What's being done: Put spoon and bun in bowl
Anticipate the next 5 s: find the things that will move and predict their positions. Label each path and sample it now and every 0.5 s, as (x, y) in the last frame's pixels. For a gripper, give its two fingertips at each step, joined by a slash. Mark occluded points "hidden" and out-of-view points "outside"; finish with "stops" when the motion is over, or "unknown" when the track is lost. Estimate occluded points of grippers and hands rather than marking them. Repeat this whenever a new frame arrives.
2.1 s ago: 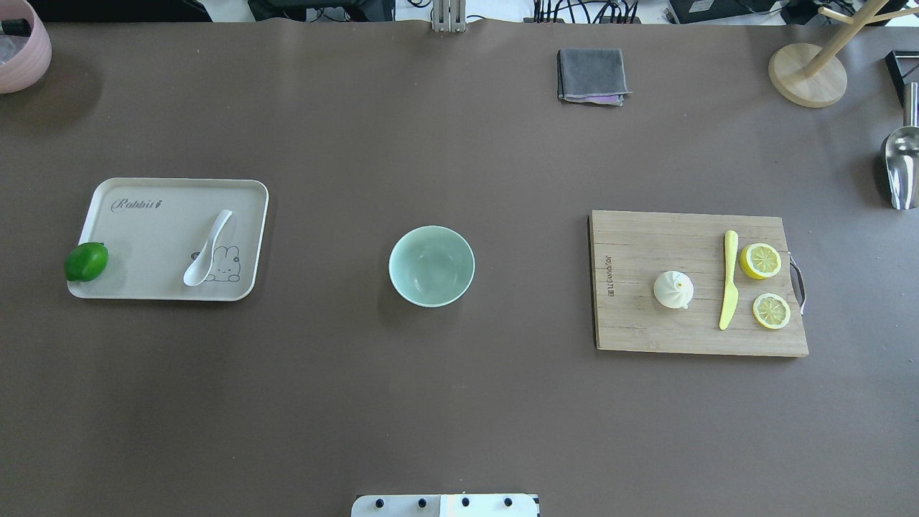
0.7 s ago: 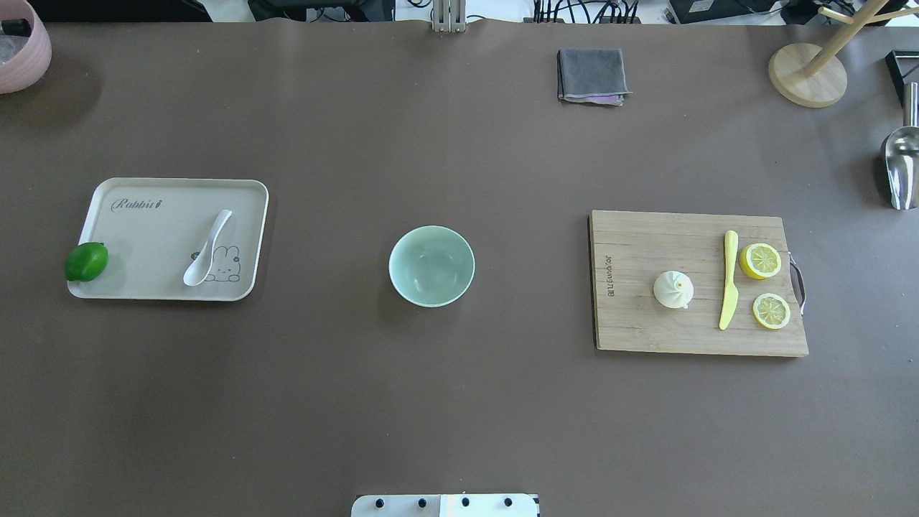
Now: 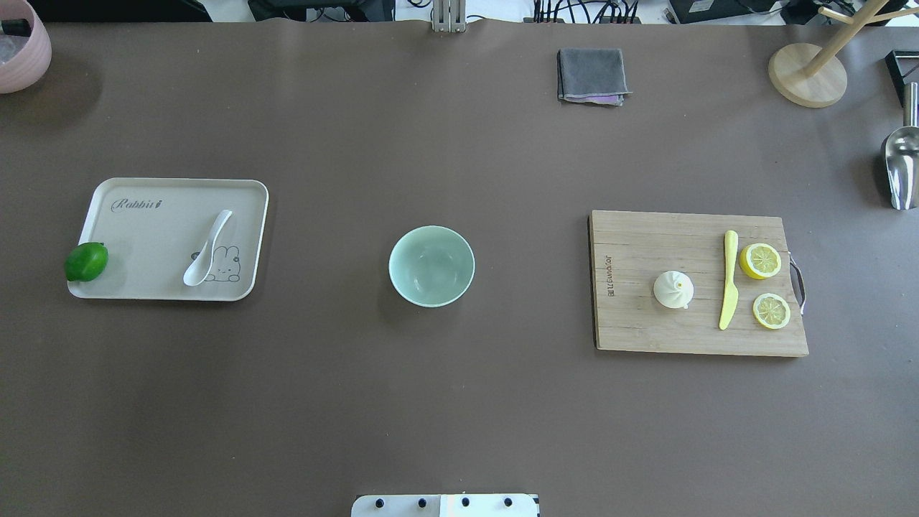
white ceramic spoon: (207, 251) (207, 251) (207, 251) (207, 251) (207, 251) (207, 251) (207, 251) (209, 253) (207, 241) (201, 219) (244, 206)
robot's left gripper: outside outside outside (53, 143)/(104, 155) (159, 195)/(210, 205) (192, 212)/(240, 223) (199, 224)/(245, 235) (208, 230)/(240, 238) (217, 232)/(225, 233) (206, 200)/(214, 201) (250, 174)/(258, 174)
robot's right gripper: outside outside outside (911, 178)/outside (893, 173)/outside (854, 168)/(907, 171) (820, 170)/(873, 173) (804, 168)/(858, 171) (801, 167)/(854, 170) (749, 173)/(803, 176) (678, 228)/(731, 230)

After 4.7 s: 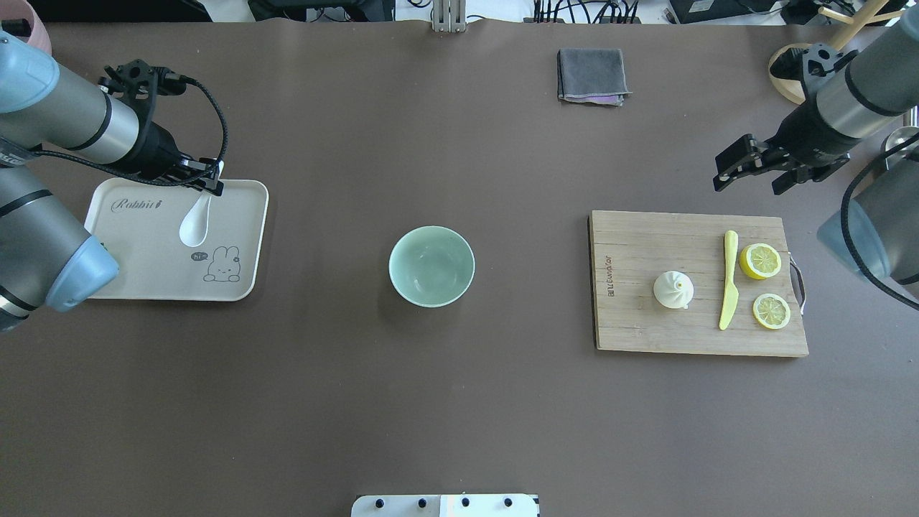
white ceramic spoon: (200, 211) (269, 204) (335, 196) (365, 201) (414, 235) (429, 254) stops
white steamed bun: (673, 289) (674, 289) (675, 290) (671, 283) (673, 263) (667, 252) (647, 241) (596, 230) (516, 228) (448, 230) (433, 257)
robot's left gripper: (214, 189)/(222, 190) (281, 173)/(289, 172) (340, 171)/(349, 170) (365, 172)/(374, 171) (417, 213)/(425, 212) (428, 230)/(432, 230) (422, 229)/(432, 229) (346, 186)/(397, 184) (209, 127)/(261, 137) (122, 102)/(178, 114) (114, 106)/(169, 119)
robot's right gripper: (716, 187)/(770, 190) (667, 254)/(720, 255) (651, 289)/(696, 289) (659, 285)/(678, 285) (663, 263)/(677, 263) (659, 252)/(668, 253) (647, 243)/(655, 244) (597, 223)/(605, 224) (520, 215)/(529, 216) (443, 230)/(452, 231) (429, 251)/(439, 252)

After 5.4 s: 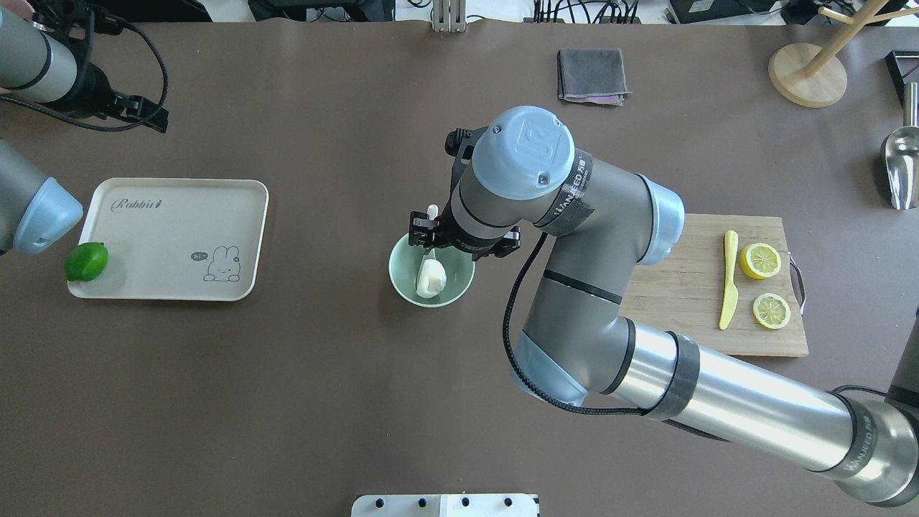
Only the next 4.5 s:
robot's left gripper: (109, 113)/(164, 126) (105, 117)/(161, 132) (68, 121)/(122, 137) outside outside outside outside stops
robot's right gripper: (431, 248)/(472, 253) (539, 211)/(597, 213) (727, 206)/(785, 203) (878, 188)/outside outside outside outside stops

